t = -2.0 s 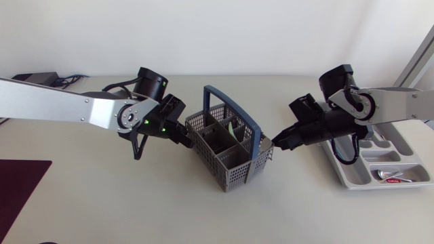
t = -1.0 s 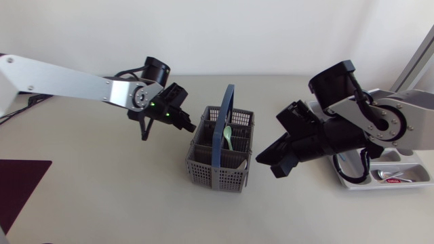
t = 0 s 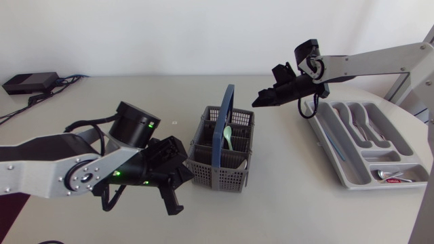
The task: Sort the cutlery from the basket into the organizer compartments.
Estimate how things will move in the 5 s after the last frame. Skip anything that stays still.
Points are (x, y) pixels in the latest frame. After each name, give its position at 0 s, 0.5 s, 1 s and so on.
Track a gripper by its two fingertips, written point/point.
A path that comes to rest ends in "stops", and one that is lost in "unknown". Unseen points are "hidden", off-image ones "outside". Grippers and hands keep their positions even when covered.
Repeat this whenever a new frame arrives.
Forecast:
gray cutlery basket with blue handle: (221, 144) (227, 144) stops
white spoon: (240, 169) (226, 171) (205, 166) (197, 165) (197, 165) (197, 165) (197, 165) (197, 164) (196, 163) stops
robot's left gripper: (192, 182)/(192, 182) (190, 171)/(190, 171) (186, 151)/(186, 151) (179, 136)/(179, 136) (173, 143)/(173, 144) (209, 146)/(210, 151) (229, 141)/(228, 152) (229, 132)/(224, 146) (229, 137)/(223, 149) (231, 134)/(226, 146) (226, 134)/(221, 145)
robot's right gripper: (253, 106)/(253, 106) (255, 121)/(255, 121) (265, 146)/(265, 146) (277, 129)/(282, 127) (249, 142)/(258, 135) (256, 151)/(265, 143) (268, 164)/(276, 155) (269, 167)/(276, 158) (272, 167)/(280, 158) stops

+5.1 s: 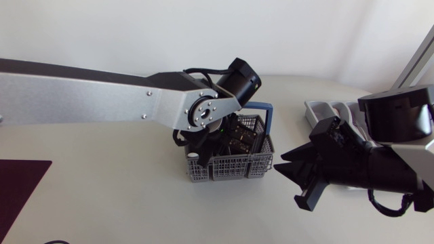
green plastic spoon: hidden hidden (227, 146) (242, 131) (258, 138) (268, 143) (270, 146) (276, 151) (313, 158) (354, 156) (384, 161)
robot's left gripper: (225, 135)/(220, 145) (219, 142)/(217, 145) (218, 133)/(218, 133) (232, 122)/(232, 122) (259, 127)/(259, 127) (261, 138)/(261, 138) (257, 139)/(258, 139) (252, 101)/(265, 113) (203, 89)/(214, 105) (191, 106)/(200, 124) (188, 117)/(196, 136)
robot's right gripper: (274, 169)/(281, 159) (275, 168)/(283, 158) (276, 173)/(284, 163) (280, 168)/(289, 154) (271, 157)/(282, 142) (264, 149)/(274, 136) (265, 147)/(266, 145) (268, 158)/(269, 156) (306, 160)/(307, 159) (344, 162)/(344, 160) (381, 167)/(381, 166)

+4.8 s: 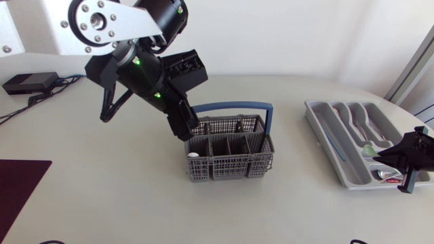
green plastic spoon: (378, 155) (393, 170) (396, 177) (396, 177) (396, 177) (396, 177) (396, 177) hidden hidden hidden hidden
white spoon: (195, 160) (195, 160) (195, 160) (195, 160) (195, 160) (195, 160) (195, 159) (199, 150) (204, 138) (212, 128) (224, 120)
robot's left gripper: (188, 114)/(196, 132) (188, 123)/(193, 143) (187, 131)/(190, 153) (185, 140)/(183, 163) (189, 150)/(187, 169) (191, 154)/(190, 167) (190, 149)/(189, 159) (193, 155)/(192, 162) (195, 155)/(195, 155) (208, 128)/(208, 128) (218, 126)/(218, 126)
robot's right gripper: (372, 160)/(372, 158) (390, 175)/(390, 174) (391, 179)/(394, 164) (374, 177)/(382, 148) (346, 180)/(356, 150) (334, 182)/(345, 153) (332, 183)/(342, 153) (330, 185)/(340, 154) (328, 186)/(339, 155) (323, 189)/(333, 157) (318, 186)/(331, 152)

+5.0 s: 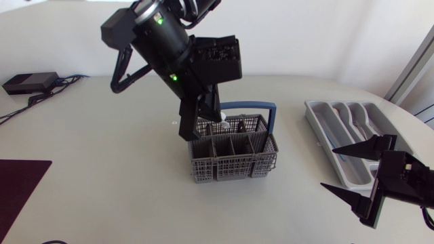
white spoon: (224, 120) hidden hidden hidden (252, 172) (264, 181) (311, 174) (367, 162) (395, 161) (409, 165) (391, 175)
robot's left gripper: (218, 126)/(218, 126) (231, 170)/(231, 170) (246, 173)/(246, 173) (248, 177)/(248, 177) (247, 178)/(247, 182) (249, 135)/(255, 175) (222, 100)/(237, 137) (206, 94)/(223, 127) (202, 94)/(219, 128) (197, 96)/(215, 129) (190, 99)/(207, 132)
robot's right gripper: (318, 186)/(331, 152) (298, 196)/(306, 154) (259, 183)/(266, 153) (249, 171)/(252, 162) (249, 176)/(250, 175) (259, 190)/(259, 190) (316, 171)/(316, 171) (364, 167)/(364, 167) (403, 160)/(403, 160) (410, 166)/(410, 166) (397, 176)/(399, 171)

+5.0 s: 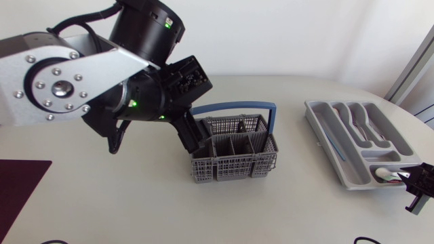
gray cutlery basket with blue handle: (233, 145) (233, 145) (233, 145) (230, 144) (224, 138) (219, 131) stops
robot's left gripper: (190, 99)/(207, 132) (164, 98)/(184, 130) (154, 123)/(170, 146) (171, 151)/(175, 156) (179, 146)/(180, 147) (177, 137)/(177, 138) (174, 137)/(175, 138) (151, 133)/(154, 135) (119, 125)/(140, 142) (84, 122)/(115, 138) (62, 124)/(99, 139)
robot's right gripper: (397, 176)/(399, 171) (398, 161)/(414, 142) (328, 147)/(342, 129) (284, 154)/(286, 152) (263, 149)/(263, 149) (257, 143)/(257, 143) (258, 141)/(258, 141) (290, 138)/(293, 134) (318, 135)/(345, 118) (340, 140)/(379, 123) (342, 147)/(385, 138)

